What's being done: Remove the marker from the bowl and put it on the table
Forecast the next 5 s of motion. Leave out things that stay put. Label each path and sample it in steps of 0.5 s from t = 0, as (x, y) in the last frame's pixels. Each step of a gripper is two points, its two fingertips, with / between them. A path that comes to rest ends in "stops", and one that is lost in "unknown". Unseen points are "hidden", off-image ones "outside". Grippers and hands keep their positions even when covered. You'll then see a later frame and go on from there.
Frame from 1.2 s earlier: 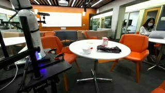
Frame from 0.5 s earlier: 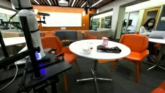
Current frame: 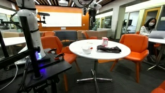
red marker: (89, 50) (89, 50) (89, 50) (89, 50) (89, 50) (89, 50) (89, 50) (89, 49) (90, 47) (90, 43) (84, 37)
gripper: (94, 27)/(93, 28) (93, 33)/(94, 34) (88, 38)/(90, 37) (86, 42)/(88, 41) (86, 44)/(88, 43) (86, 47)/(88, 46) (88, 49)/(89, 48) (88, 50)/(90, 49) (90, 50)/(91, 50) (91, 44)/(91, 44) (85, 38)/(85, 38)

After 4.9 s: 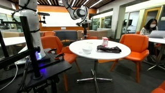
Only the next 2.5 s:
red marker: (85, 37) (81, 41) (79, 45) (79, 47) stops
gripper: (86, 38)/(86, 38) (81, 43)/(81, 42) (79, 46)/(79, 46) (80, 46)/(79, 46) (83, 37)/(80, 37) (83, 29)/(79, 29)

